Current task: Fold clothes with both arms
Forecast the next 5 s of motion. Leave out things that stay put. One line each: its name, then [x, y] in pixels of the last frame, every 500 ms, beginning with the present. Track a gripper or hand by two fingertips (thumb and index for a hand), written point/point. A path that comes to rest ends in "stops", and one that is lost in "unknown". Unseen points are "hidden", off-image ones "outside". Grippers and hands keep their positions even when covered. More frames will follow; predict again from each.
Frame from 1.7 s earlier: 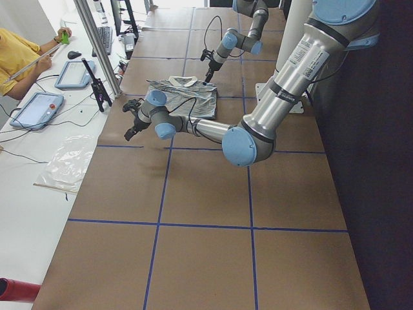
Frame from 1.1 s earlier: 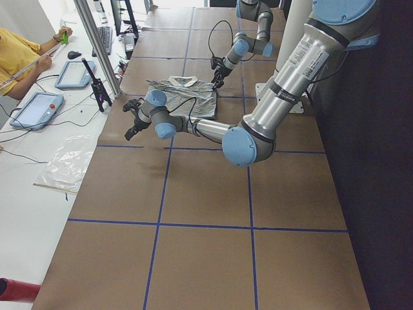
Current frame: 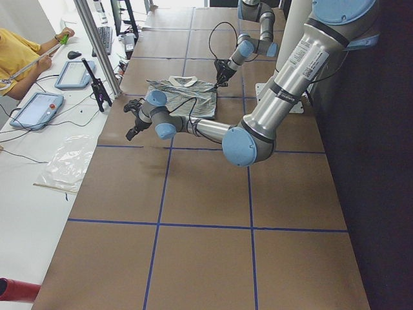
robot's left gripper: [130, 139]/[141, 131] [131, 139]/[142, 131] [135, 139]/[146, 130] [138, 139]/[148, 130] [139, 139]/[149, 130] [139, 137]/[150, 128] [150, 126]/[159, 114] [184, 117]/[189, 103] [204, 116]/[204, 106] [207, 117]/[208, 108] [210, 116]/[210, 108]
robot's right gripper: [216, 88]/[216, 88] [214, 83]/[214, 83] [207, 74]/[207, 73] [203, 66]/[203, 66] [211, 69]/[211, 69] [217, 75]/[217, 74] [212, 73]/[214, 68] [206, 68]/[209, 65] stops

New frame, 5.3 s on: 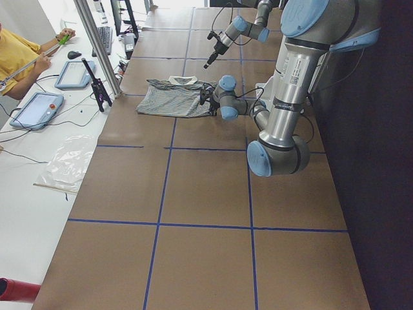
striped shirt with white collar: [178, 99] [179, 99] [179, 100] [179, 100] [179, 100] [179, 100] [179, 100] [180, 100] [185, 99] [191, 98] [194, 98]
reacher stick with green handle: [32, 63] [33, 63] [33, 63] [34, 63] [35, 63] [35, 64] [36, 67] [37, 71] [34, 72] [31, 74] [30, 75]
hand on the left: [45, 53]/[50, 56] [45, 53]/[50, 56] [45, 53]/[50, 56] [45, 54]/[50, 56] [46, 54]/[51, 56] [45, 56]/[50, 58] [44, 60]/[47, 62] [42, 65]/[44, 67] stops
hand on the right: [66, 36]/[72, 35] [66, 36]/[72, 35] [66, 36]/[72, 35] [66, 36]/[72, 35] [66, 36]/[71, 35] [65, 35]/[71, 34] [65, 35]/[70, 34] [64, 35]/[69, 33] [61, 35]/[66, 33] [59, 34]/[64, 34] [57, 34]/[62, 34]
robot's left gripper: [210, 114]/[210, 110] [212, 114]/[212, 114] [214, 117]/[214, 116] [214, 116]/[214, 116] [214, 116]/[214, 116] [214, 116]/[214, 116] [214, 115]/[214, 115] [214, 116]/[214, 115] [214, 114]/[214, 114] [221, 98]/[221, 98] [229, 87]/[229, 87]
robot's right gripper: [205, 68]/[208, 64] [205, 70]/[209, 66] [205, 77]/[210, 74] [207, 83]/[212, 81] [211, 86]/[217, 83] [212, 90]/[218, 87] [215, 92]/[220, 88] [217, 92]/[219, 90] [216, 89]/[217, 89] [221, 74]/[221, 74] [231, 63]/[231, 63]

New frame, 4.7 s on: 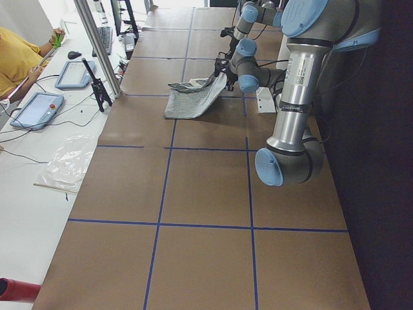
robot's left gripper: [226, 89]/[226, 89] [227, 88]/[227, 88] [215, 92]/[215, 92] [199, 97]/[199, 97] [187, 106]/[187, 106] [185, 111]/[185, 110] [181, 111]/[183, 105] [175, 114]/[182, 103] stops
robot's right gripper: [226, 66]/[227, 66] [229, 65]/[229, 65] [212, 66]/[213, 66] [196, 75]/[197, 75] [190, 80]/[190, 80] [189, 83]/[190, 82] [185, 83]/[189, 80] [189, 88]/[195, 80] [197, 93]/[200, 84] [189, 91]/[192, 81] [174, 81]/[178, 71]

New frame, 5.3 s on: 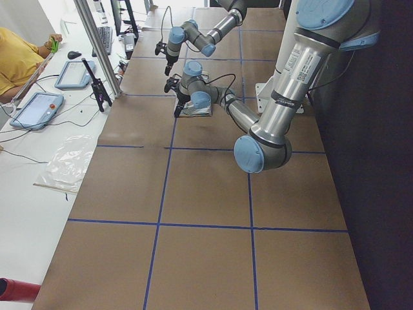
reacher stick with green handle: [32, 78] [32, 78] [32, 78] [32, 78] [32, 78] [32, 78] [31, 79] [31, 79] [29, 74] [26, 69] [24, 63]
hand on the left: [41, 67]/[43, 68] [40, 67]/[43, 68] [40, 67]/[43, 68] [40, 67]/[43, 68] [40, 67]/[43, 68] [40, 67]/[43, 68] [39, 67]/[43, 68] [39, 67]/[42, 68] [38, 61]/[42, 63] [37, 55]/[42, 57] [36, 48]/[43, 50]
robot's left gripper: [178, 116]/[183, 105] [186, 116]/[190, 105] [189, 117]/[193, 107] [177, 121]/[181, 112] [153, 129]/[159, 120] [158, 116]/[166, 106] [165, 113]/[177, 105] [168, 145]/[182, 135] [167, 203]/[177, 184] [194, 231]/[199, 207] [198, 235]/[203, 211]
robot's right gripper: [167, 75]/[172, 65] [165, 71]/[170, 62] [166, 71]/[170, 62] [166, 71]/[171, 61] [168, 70]/[172, 60] [173, 58]/[174, 49] [188, 29]/[187, 22] [206, 10]/[202, 4] [220, 8]/[219, 2] [223, 9]/[222, 4] [222, 9]/[222, 4]

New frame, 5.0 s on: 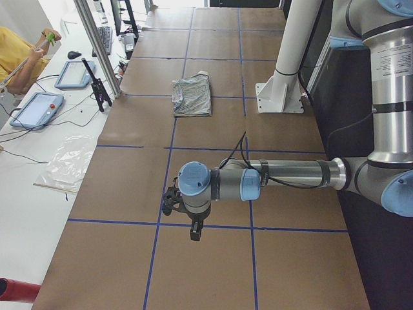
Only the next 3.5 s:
reacher stick with green handle: [24, 63] [44, 52] [39, 38] [30, 24] [23, 12] [27, 19] [31, 25] [34, 29]
hand on the left: [36, 48]/[43, 50] [35, 38]/[40, 42] [32, 33]/[37, 36] [28, 28]/[33, 30] [25, 25]/[30, 25] [27, 31]/[32, 32] [29, 37]/[33, 39] [30, 41]/[34, 44]
hand on the right: [48, 36]/[54, 36] [41, 35]/[45, 36] [38, 36]/[42, 37] [35, 38]/[40, 38] [33, 39]/[37, 38] [33, 33]/[37, 31] [34, 27]/[37, 25] [34, 23]/[37, 21]

